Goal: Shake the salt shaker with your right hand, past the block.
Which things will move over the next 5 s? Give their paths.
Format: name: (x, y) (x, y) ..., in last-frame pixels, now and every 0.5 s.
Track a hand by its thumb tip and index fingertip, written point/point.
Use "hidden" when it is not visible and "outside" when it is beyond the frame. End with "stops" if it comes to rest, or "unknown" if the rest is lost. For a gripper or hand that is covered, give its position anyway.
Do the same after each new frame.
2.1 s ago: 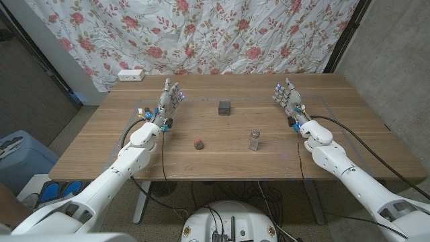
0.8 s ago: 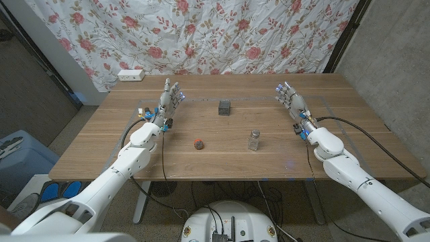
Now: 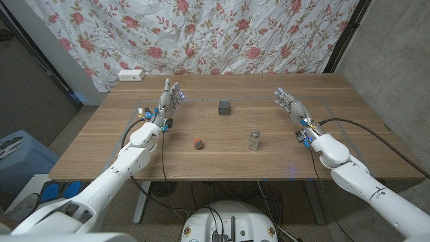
right robot hand: (279, 89)/(277, 91) (274, 95)/(277, 91) (272, 99)/(275, 95) (272, 113)/(273, 99) (267, 122)/(271, 104) (261, 130)/(268, 110) (255, 136)/(264, 115) (253, 140)/(261, 118) (251, 143)/(259, 121) (249, 147)/(256, 124) (248, 146)/(254, 125)

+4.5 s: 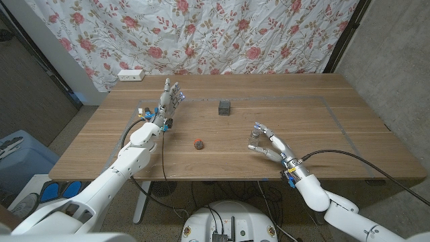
glass salt shaker with metal cap: (254, 140) (254, 140) (254, 140) (254, 140) (254, 140) (254, 140) (254, 140) (254, 139) (255, 136) (258, 128) (259, 122)
right robot hand: (249, 147)/(256, 124) (248, 146)/(254, 125) (247, 145)/(251, 126) (248, 145)/(252, 128) (250, 145)/(253, 129) (252, 144)/(253, 130) (254, 144)/(253, 132) (256, 144)/(254, 133) (258, 140)/(255, 130) (261, 133)/(257, 122) (262, 127)/(258, 117)

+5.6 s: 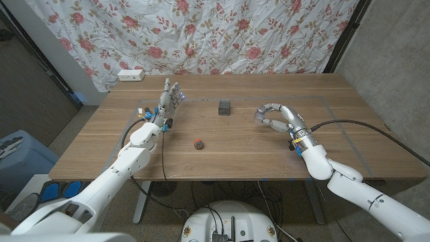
glass salt shaker with metal cap: (260, 115) (264, 111) (266, 106) (265, 105) (263, 104) (261, 102) (260, 98) (261, 93) (263, 89) (265, 86) (266, 86)
right robot hand: (263, 120)/(259, 110) (265, 117)/(263, 105) (265, 111)/(265, 101) (265, 110)/(264, 99) (264, 109)/(263, 98) (262, 107)/(261, 97) (262, 102)/(260, 94) (265, 97)/(260, 89) (268, 93)/(261, 85) (270, 90)/(263, 82) (271, 90)/(264, 82)

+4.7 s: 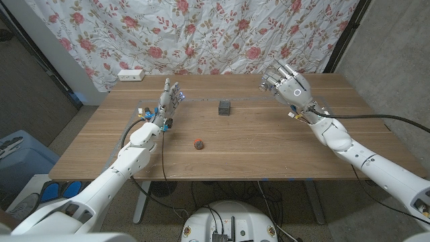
glass salt shaker with metal cap: (266, 85) (266, 88) (264, 93) (262, 98) (261, 102) (262, 99) (265, 91) (267, 84) (267, 85) (264, 89) (260, 96)
right robot hand: (271, 89)/(264, 81) (271, 91)/(264, 84) (269, 97)/(262, 89) (266, 102)/(259, 94) (265, 105)/(258, 98) (266, 102)/(259, 95) (269, 95)/(262, 87) (271, 88)/(265, 79) (271, 89)/(265, 80) (269, 92)/(262, 84) (264, 99)/(257, 91)

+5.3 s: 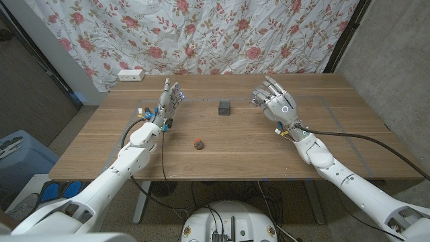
glass salt shaker with metal cap: (257, 101) (257, 99) (258, 98) (259, 96) (263, 90) (263, 89) (262, 91) (261, 92) (258, 97) stops
right robot hand: (261, 104)/(254, 96) (261, 103)/(255, 95) (262, 101)/(255, 93) (263, 99)/(256, 91) (267, 94)/(260, 86) (267, 93)/(261, 84) (266, 95)/(260, 86) (264, 96)/(258, 88) (261, 101)/(255, 92) stops

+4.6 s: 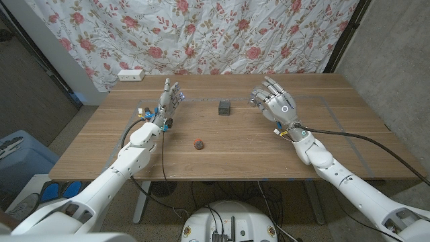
glass salt shaker with metal cap: (255, 101) (258, 97) (261, 93) (264, 87) (266, 82) (268, 80) (269, 81) (269, 82) (268, 86) (266, 92) (264, 98)
right robot hand: (259, 104)/(253, 96) (261, 100)/(255, 92) (264, 96)/(258, 88) (267, 91)/(262, 82) (268, 87)/(266, 77) (268, 85)/(269, 74) (269, 86)/(271, 75) (270, 88)/(271, 77) (270, 90)/(269, 80) (269, 95)/(267, 85) (267, 101)/(265, 92)

